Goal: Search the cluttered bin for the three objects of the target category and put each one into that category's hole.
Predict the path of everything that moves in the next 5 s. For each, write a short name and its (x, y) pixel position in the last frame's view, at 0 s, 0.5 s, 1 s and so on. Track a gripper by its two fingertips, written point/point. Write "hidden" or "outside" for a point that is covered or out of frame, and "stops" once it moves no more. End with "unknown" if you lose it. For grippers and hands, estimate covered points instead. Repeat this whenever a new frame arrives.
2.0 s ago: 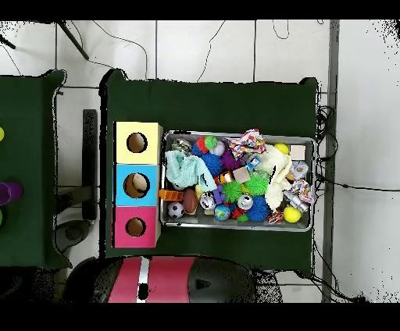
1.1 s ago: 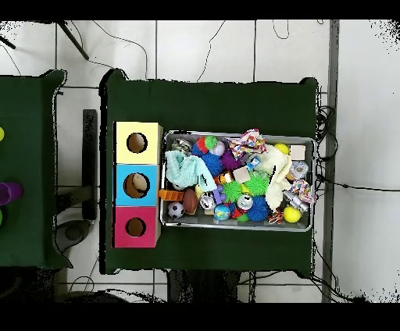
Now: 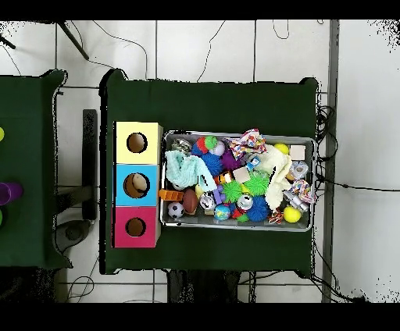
gripper: (150, 315)/(161, 315) (150, 319)/(162, 320) (151, 321)/(163, 322) (154, 314)/(166, 316) (156, 304)/(168, 306) (153, 296)/(164, 297) (148, 303)/(160, 305) (146, 296)/(158, 297) (145, 274)/(156, 274) (140, 245)/(152, 244) (147, 247)/(158, 247)

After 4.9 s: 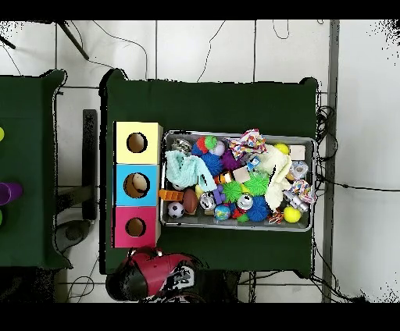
gripper: (145, 245)/(157, 245) (150, 259)/(162, 260) (141, 266)/(155, 268) (135, 265)/(148, 267) (138, 247)/(152, 249) (140, 232)/(154, 232) (152, 226)/(166, 227) (166, 212)/(179, 214) (162, 199)/(175, 200) (168, 190)/(181, 191) (182, 182)/(194, 184)

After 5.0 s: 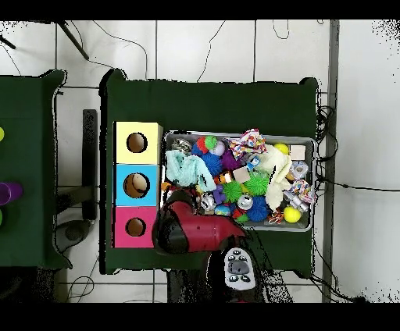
gripper: (182, 182)/(194, 184) (188, 188)/(199, 190) (187, 190)/(199, 192) (186, 192)/(198, 194) (185, 197)/(197, 199) (187, 196)/(199, 198) (182, 194)/(194, 196) (180, 197)/(192, 198) (180, 199)/(192, 201) (180, 201)/(191, 202) (173, 208)/(185, 209)

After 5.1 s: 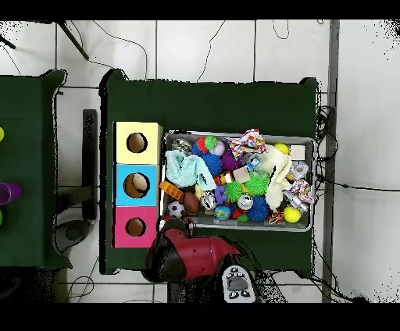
gripper: (173, 211)/(185, 212) (186, 218)/(198, 220) (189, 224)/(201, 226) (189, 224)/(201, 226) (184, 224)/(196, 226) (184, 228)/(196, 229) (186, 223)/(198, 225) (185, 220)/(198, 222) (181, 221)/(193, 223) (178, 223)/(190, 225) (174, 215)/(186, 217)

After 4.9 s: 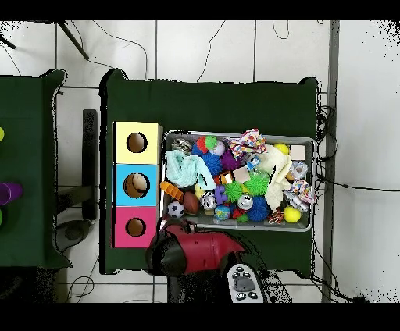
gripper: (174, 217)/(186, 218) (173, 208)/(186, 210) (175, 207)/(187, 209) (174, 210)/(186, 212) (168, 214)/(180, 215) (166, 224)/(179, 226) (171, 233)/(182, 235) (169, 224)/(181, 226) (169, 215)/(182, 217) (170, 210)/(183, 213) (171, 204)/(184, 207)

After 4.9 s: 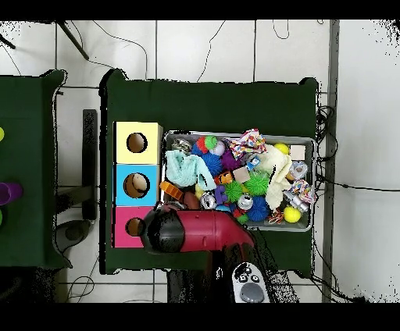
gripper: (171, 206)/(183, 209) (178, 194)/(191, 198) (191, 183)/(203, 188) (205, 175)/(216, 180) (210, 172)/(221, 177) (211, 168)/(223, 173) (217, 167)/(229, 172) (228, 167)/(238, 173) (234, 170)/(244, 176) stops

